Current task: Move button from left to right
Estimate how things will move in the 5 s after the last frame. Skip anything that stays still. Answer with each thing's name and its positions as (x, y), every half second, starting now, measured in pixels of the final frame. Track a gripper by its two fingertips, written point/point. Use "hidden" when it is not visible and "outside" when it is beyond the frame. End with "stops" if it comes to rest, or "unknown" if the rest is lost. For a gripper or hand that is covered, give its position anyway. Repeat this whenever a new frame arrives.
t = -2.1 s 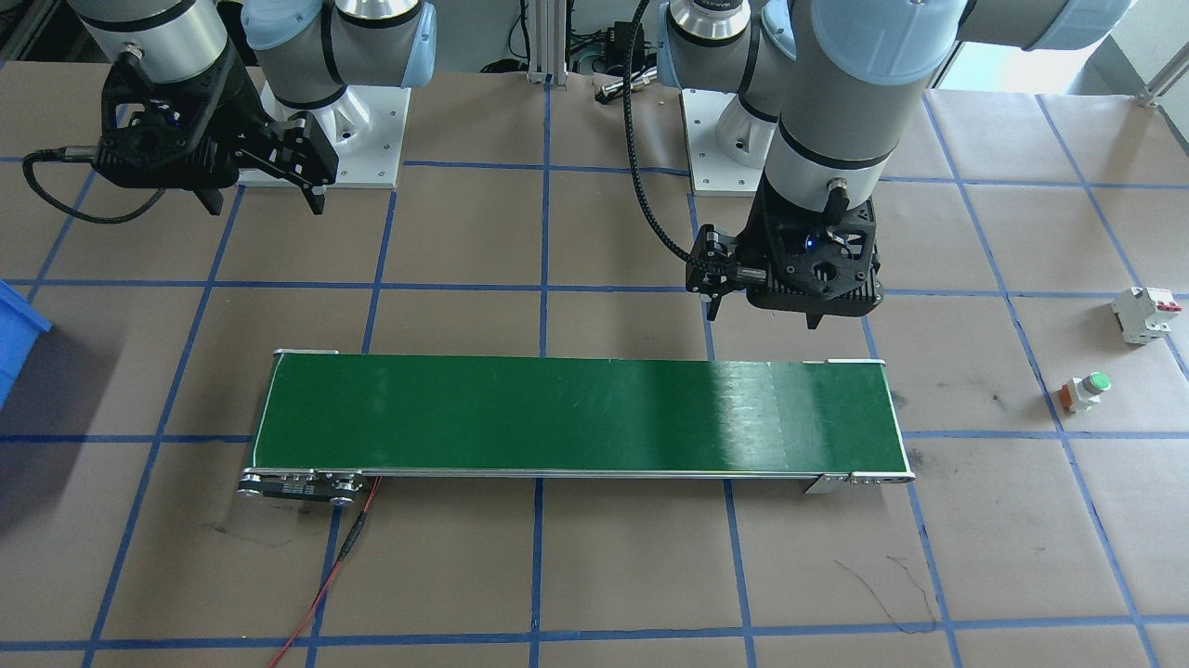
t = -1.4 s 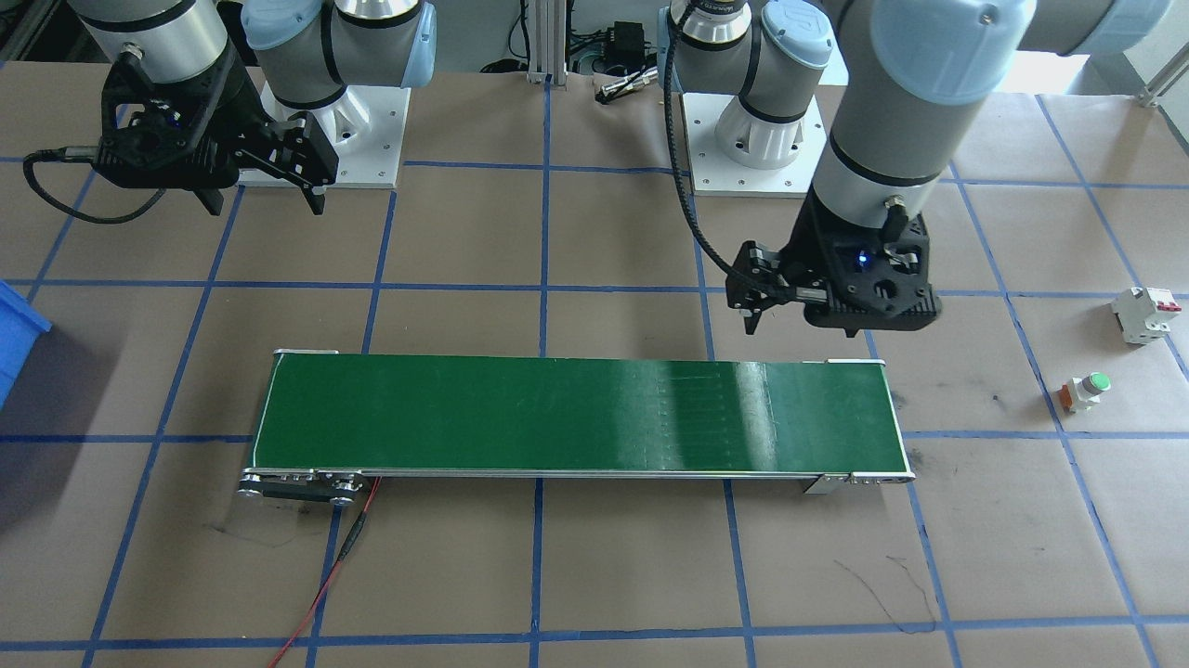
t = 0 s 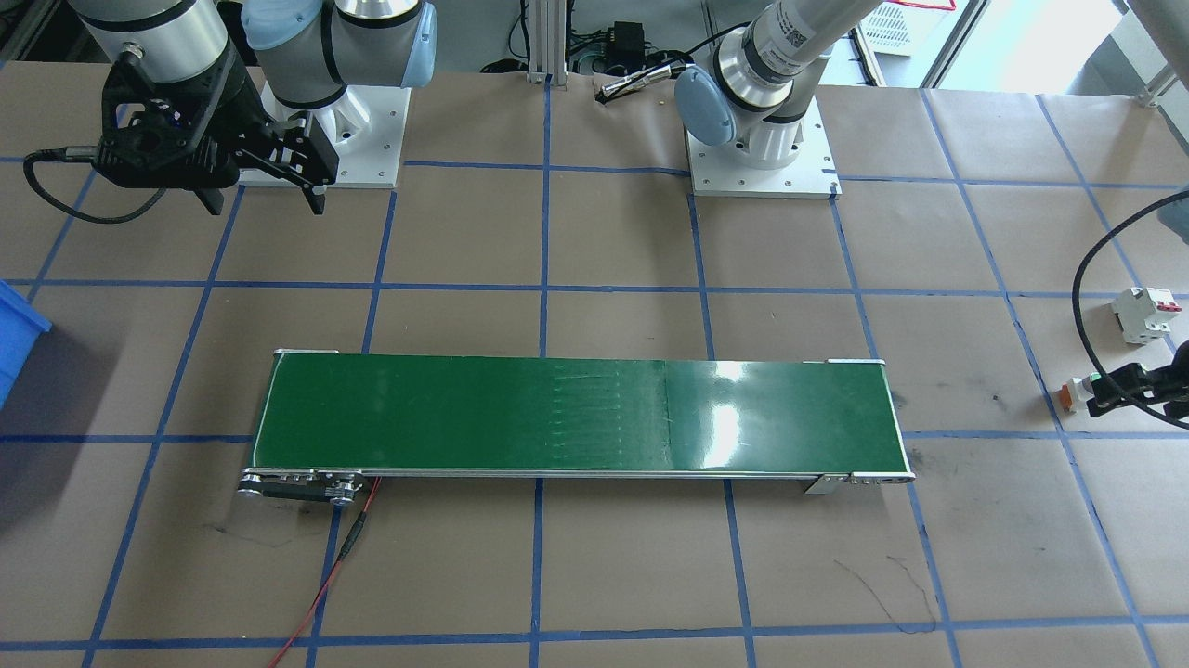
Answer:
green push button with white base: (1085, 392) (1085, 392) (1085, 392) (1087, 386) (1088, 380) (1081, 368) (1029, 376) (946, 396) (864, 417) (844, 419) (823, 419)
robot's left gripper: (1170, 415)/(1099, 412) (1153, 407)/(1089, 400) (1114, 402)/(1067, 397) (1081, 398)/(1065, 396) (1091, 379)/(1091, 379) (1112, 367)/(1112, 367) (979, 374)/(979, 374) (869, 388)/(869, 388) (848, 415)/(848, 415) (837, 417)/(837, 417) (852, 424)/(807, 424)

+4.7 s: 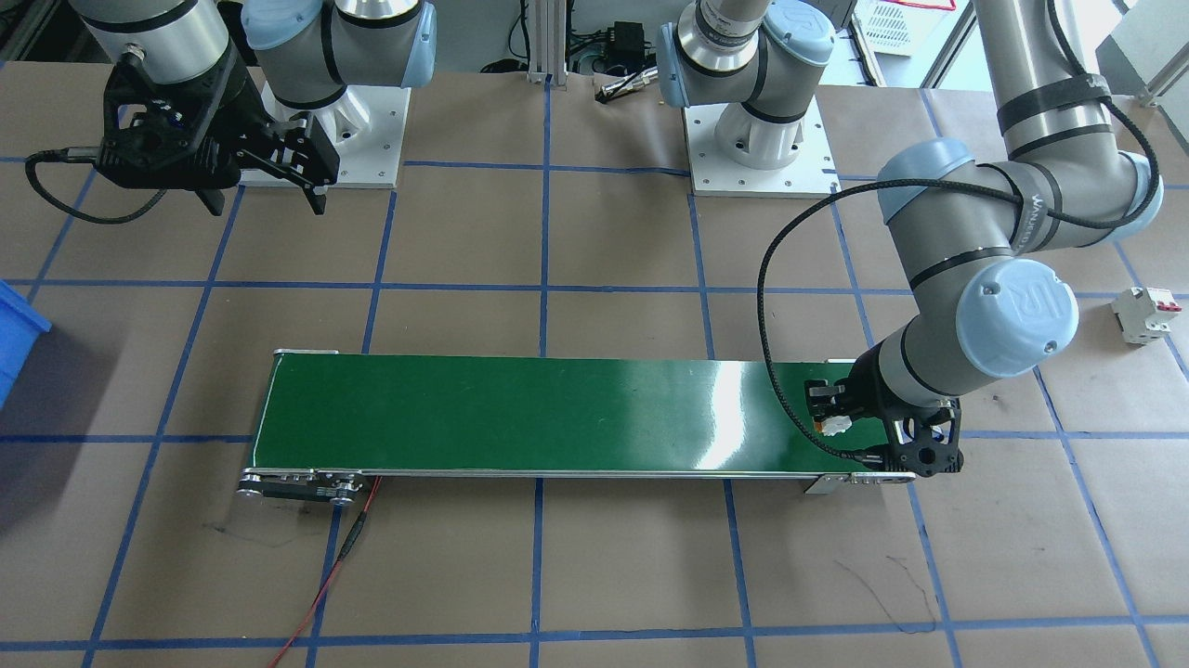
green push button with white base: (840, 419) (813, 419) (786, 418) (745, 417) (700, 417) (654, 417) (610, 416) (566, 416) (522, 416) (478, 416) (433, 416)
robot's left gripper: (832, 417)/(832, 417) (863, 422)/(794, 421) (826, 412)/(755, 413) (808, 347)/(729, 351) (823, 263)/(732, 263) (831, 251)/(737, 250) (840, 249)/(745, 248) (844, 253)/(748, 251) (848, 265)/(751, 262) stops
robot's right gripper: (318, 208)/(224, 209) (318, 208)/(223, 209) (318, 208)/(224, 209) (317, 208)/(223, 209) (322, 217)/(229, 219) (338, 318)/(251, 325) (368, 395)/(290, 405) (389, 401)/(316, 413) (391, 403)/(322, 409) (418, 406)/(350, 407) (451, 411)/(387, 411)

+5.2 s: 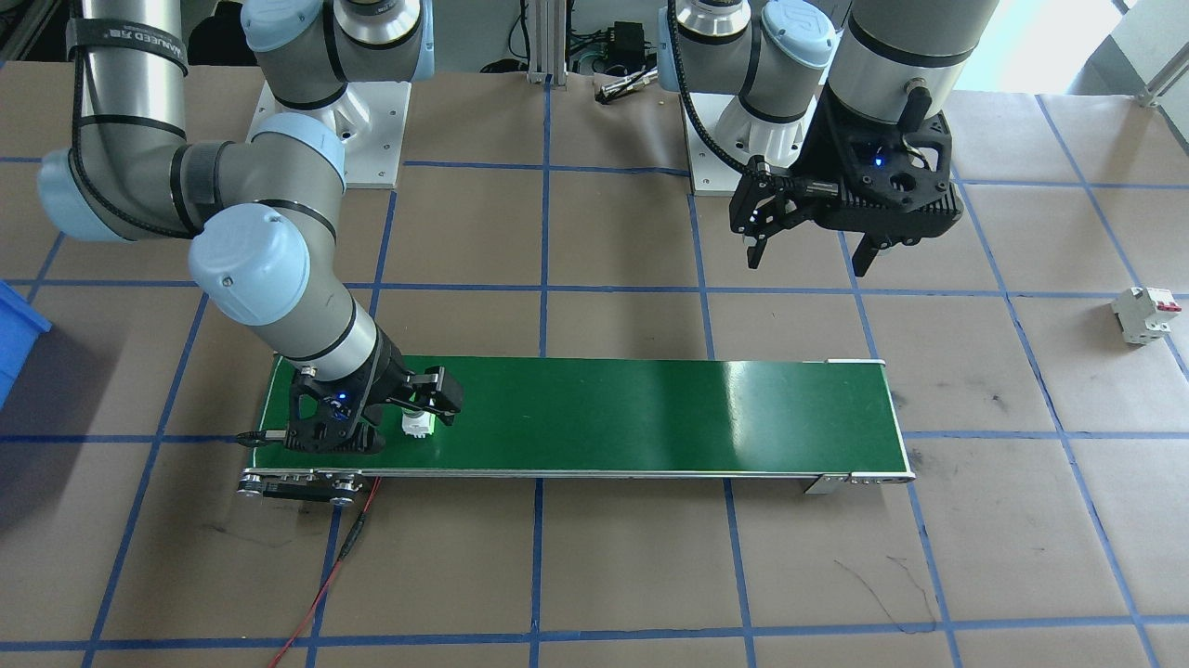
green push button with white base: (418, 416) (289, 407) (160, 398) (37, 390) hidden hidden hidden hidden hidden hidden hidden
robot's right gripper: (442, 420)/(391, 419) (396, 424)/(395, 424) (289, 421)/(289, 421) (42, 394)/(42, 394) outside outside outside outside outside (20, 217)/outside (272, 218)/(164, 234)

